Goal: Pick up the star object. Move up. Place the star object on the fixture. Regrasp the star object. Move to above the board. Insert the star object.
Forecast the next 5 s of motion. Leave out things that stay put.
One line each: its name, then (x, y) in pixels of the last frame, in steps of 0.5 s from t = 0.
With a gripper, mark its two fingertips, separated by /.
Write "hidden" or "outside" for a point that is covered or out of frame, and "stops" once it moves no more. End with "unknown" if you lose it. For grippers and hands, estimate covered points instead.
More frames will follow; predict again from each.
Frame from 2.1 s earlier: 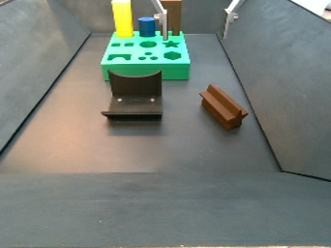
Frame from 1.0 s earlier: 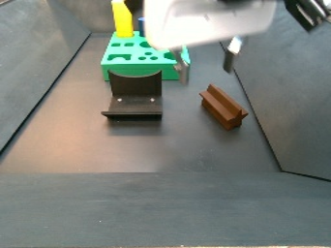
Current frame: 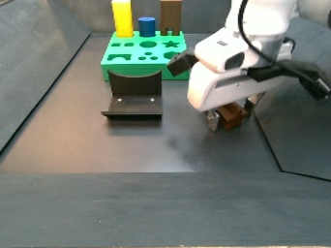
brown star-shaped peg: (223, 107) (226, 106) (228, 106) (230, 95) (233, 83) (239, 64) (246, 39) (239, 19) (214, 11) (189, 3) (173, 5)
gripper: (213, 126)/(243, 114) (222, 123)/(236, 118) (225, 124)/(238, 119) (226, 118)/(240, 113) (229, 102)/(244, 98) (233, 83)/(249, 79) (241, 58)/(258, 55) (228, 32)/(248, 32) (202, 16)/(224, 19) (178, 9)/(200, 12) (161, 23)/(182, 25)

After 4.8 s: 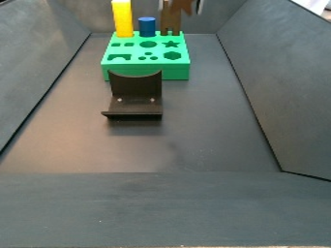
brown star-shaped peg: (179, 2) (163, 11) (146, 17) (135, 31) hidden hidden hidden (132, 86) stops
gripper: (167, 12)/(189, 14) (151, 30)/(173, 30) (136, 32)/(157, 31) (122, 37)/(143, 36) (126, 71)/(144, 71) (126, 97)/(143, 97) (119, 102)/(149, 102) (111, 87)/(150, 86) (106, 62)/(149, 62) (107, 22)/(150, 20) (109, 9)/(151, 5)

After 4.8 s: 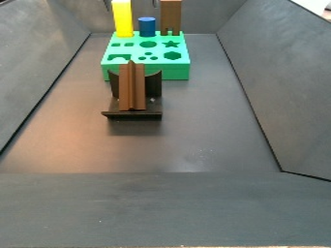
brown star-shaped peg: (132, 86) (132, 86) (132, 86) (132, 86) (132, 86) (132, 86) (132, 86) (132, 86) (132, 86) (129, 78) (123, 56)
gripper: (109, 8)/(151, 5) (109, 11)/(152, 6) (108, 12)/(152, 6) (108, 10)/(154, 6) (108, 7)/(155, 4) (111, 21)/(156, 18) (116, 54)/(157, 51) (117, 75)/(156, 73) (117, 80)/(155, 77) (126, 77)/(143, 75) (114, 49)/(134, 48)

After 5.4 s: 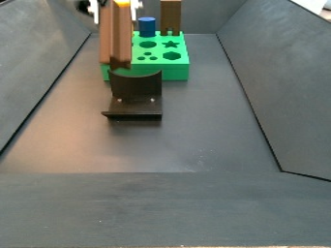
brown star-shaped peg: (116, 33) hidden hidden hidden hidden hidden hidden hidden hidden hidden (170, 0)
gripper: (107, 25)/(128, 23) outside outside outside outside outside outside outside outside outside outside

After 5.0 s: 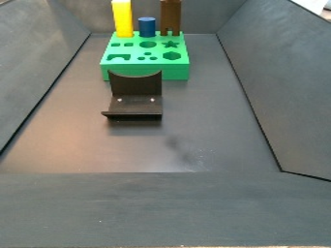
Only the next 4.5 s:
brown star-shaped peg: (170, 0) (170, 3) (170, 6) (170, 14) (170, 21) (170, 26) (170, 26) (170, 26) (170, 28) (170, 37)
gripper: outside outside outside (162, 3)/(174, 5) (163, 16)/(175, 18) (164, 17)/(175, 19) (164, 17)/(175, 19) (163, 17)/(174, 19) (163, 17)/(174, 19) (164, 27)/(175, 29)

